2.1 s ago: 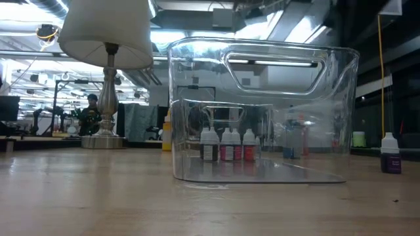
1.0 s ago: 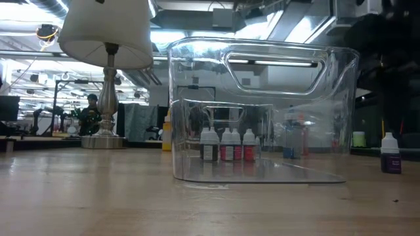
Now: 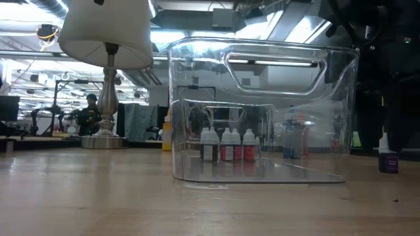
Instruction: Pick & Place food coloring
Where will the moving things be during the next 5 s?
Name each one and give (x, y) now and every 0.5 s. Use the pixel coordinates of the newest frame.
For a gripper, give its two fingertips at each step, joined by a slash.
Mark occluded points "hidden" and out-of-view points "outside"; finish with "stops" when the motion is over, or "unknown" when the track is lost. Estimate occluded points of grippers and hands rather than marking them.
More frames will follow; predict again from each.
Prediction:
purple food coloring bottle: (388, 155) (387, 155) (367, 106) (347, 57) (317, 36) (274, 58) (251, 105) (246, 128) (243, 144) stops
robot's right gripper: (394, 148)/(367, 147) (391, 147)/(382, 148) (386, 93)/(377, 97) (368, 26)/(360, 32) (307, 9)/(303, 14) (262, 29)/(257, 34) (253, 87)/(249, 90) (245, 119)/(243, 120) (242, 133)/(239, 133) (243, 132)/(239, 133) (235, 95)/(232, 98)

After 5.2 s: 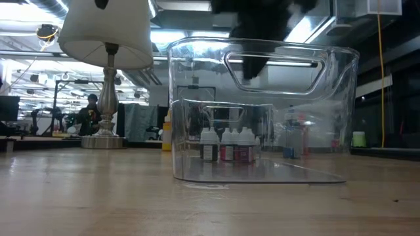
robot's right gripper: (250, 74)/(245, 77) outside outside outside outside outside/(413, 116) outside/(365, 125) outside/(388, 158) outside/(381, 155) outside outside/(404, 145)

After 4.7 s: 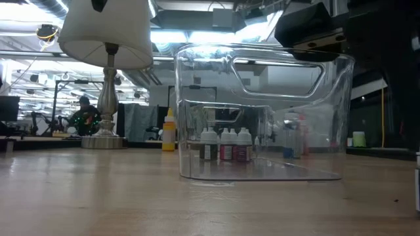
black food coloring bottle: (419, 184) hidden hidden hidden (415, 84) hidden hidden hidden hidden (214, 115) (214, 125)
robot's left gripper: outside outside outside outside outside outside (142, 1)/outside stops
robot's right gripper: outside outside/(401, 142) outside outside outside/(415, 10) outside (220, 16)/(217, 19) (225, 74)/(222, 76) (216, 90)/(214, 91) (217, 105)/(214, 105) (213, 112)/(210, 113)

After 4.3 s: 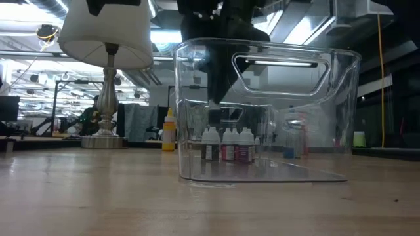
black food coloring bottle: (215, 110) (214, 121) (213, 132) (213, 143) stops
dark food coloring bottle: (207, 144) (203, 148) (200, 151) (196, 155) stops
robot's right gripper: (214, 98)/(211, 99) (216, 113)/(213, 113) (214, 120)/(211, 121) (211, 119)/(209, 120) (213, 125)/(211, 126) (213, 125)/(210, 126) (217, 121)/(212, 122) (214, 90)/(208, 91) (206, 74)/(192, 70) (227, 108)/(213, 104) (209, 108)/(196, 102)

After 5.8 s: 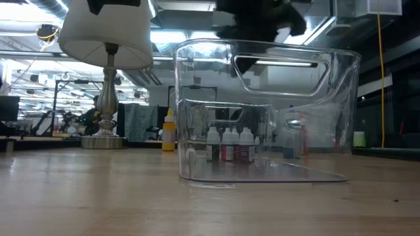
dark teal food coloring bottle: (257, 147) (257, 147) (257, 147) (257, 147) (257, 147) (257, 147) (257, 147) (255, 136) (271, 84) (288, 33) (285, 50)
robot's right gripper: (234, 71)/(230, 71) (268, 63)/(267, 64) (259, 106)/(260, 104) (250, 127)/(253, 123) (259, 137)/(261, 134) (255, 140)/(258, 137) (257, 139)/(258, 138) (252, 125)/(252, 124) (258, 59)/(258, 61) (294, 16)/(292, 18) outside

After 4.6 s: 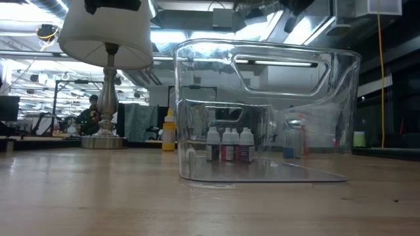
dark teal food coloring bottle: (291, 22) (283, 57) (275, 92) (268, 120) (263, 132) (261, 138) (259, 146) stops
robot's right gripper: (295, 11)/(293, 13) outside (270, 62)/(265, 65) (271, 112)/(266, 112) (260, 123)/(256, 123) (263, 125)/(257, 125) (263, 120)/(255, 121) (236, 57)/(231, 61) (233, 82)/(232, 84) (215, 102)/(220, 101) (225, 128)/(231, 127)

